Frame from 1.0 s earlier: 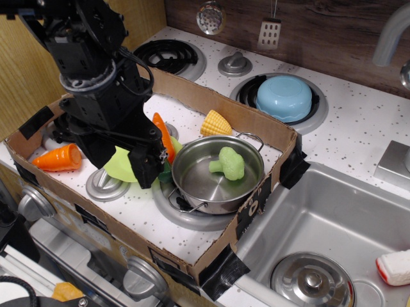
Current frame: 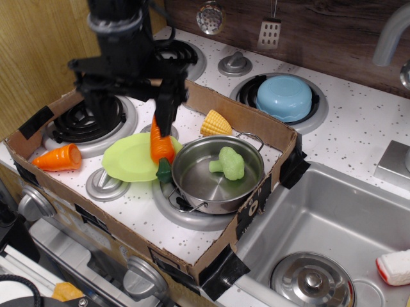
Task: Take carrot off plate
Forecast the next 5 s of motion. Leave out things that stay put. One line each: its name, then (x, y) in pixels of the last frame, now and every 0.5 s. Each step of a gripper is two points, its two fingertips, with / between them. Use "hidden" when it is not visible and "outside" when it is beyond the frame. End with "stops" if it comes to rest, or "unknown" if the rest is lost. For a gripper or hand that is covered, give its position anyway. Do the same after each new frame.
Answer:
orange toy carrot with green stem: (162, 147) (162, 147) (162, 147) (161, 148) (160, 150) (154, 134) (144, 108) (121, 105) (99, 95) (90, 103) (89, 107)
green toy broccoli: (229, 164) (229, 164) (229, 164) (229, 164) (230, 164) (231, 160) (233, 155) stops
black robot gripper: (107, 131)/(165, 135) (124, 105)/(179, 108) (133, 123)/(182, 121) (138, 139)/(177, 135) (143, 154)/(173, 149) (137, 138)/(168, 136) (128, 111)/(160, 113) (111, 99)/(137, 111) (89, 94)/(110, 105) (81, 102)/(103, 115) (79, 101)/(113, 120)

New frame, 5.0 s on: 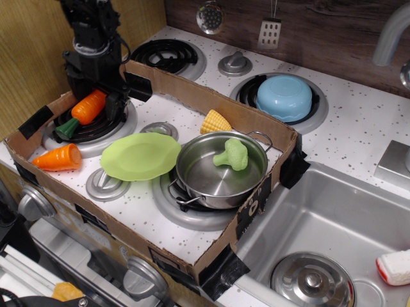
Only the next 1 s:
black robot gripper: (79, 101)/(113, 120) (87, 65)/(123, 93) (113, 64)/(153, 86)

